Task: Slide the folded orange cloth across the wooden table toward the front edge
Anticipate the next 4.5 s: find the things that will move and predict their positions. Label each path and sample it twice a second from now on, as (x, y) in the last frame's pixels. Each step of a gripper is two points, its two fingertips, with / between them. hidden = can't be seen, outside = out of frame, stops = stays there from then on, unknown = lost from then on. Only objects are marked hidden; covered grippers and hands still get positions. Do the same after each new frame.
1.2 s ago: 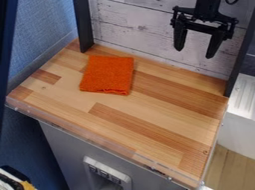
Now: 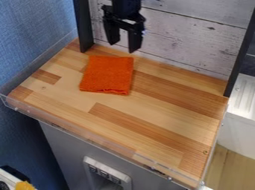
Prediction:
folded orange cloth: (108, 75) (108, 75) (108, 75) (108, 75) (108, 75) (108, 75) (108, 75) (103, 82) (94, 93) (88, 103)
black robot gripper: (113, 44)/(133, 52) (100, 43)/(110, 48) (98, 57)/(102, 59) (102, 68)/(106, 69) (108, 74)/(111, 75) (111, 77)/(114, 78) (113, 79)/(116, 80) (108, 87)/(112, 88) (101, 98)/(104, 99) (94, 107)/(98, 108)

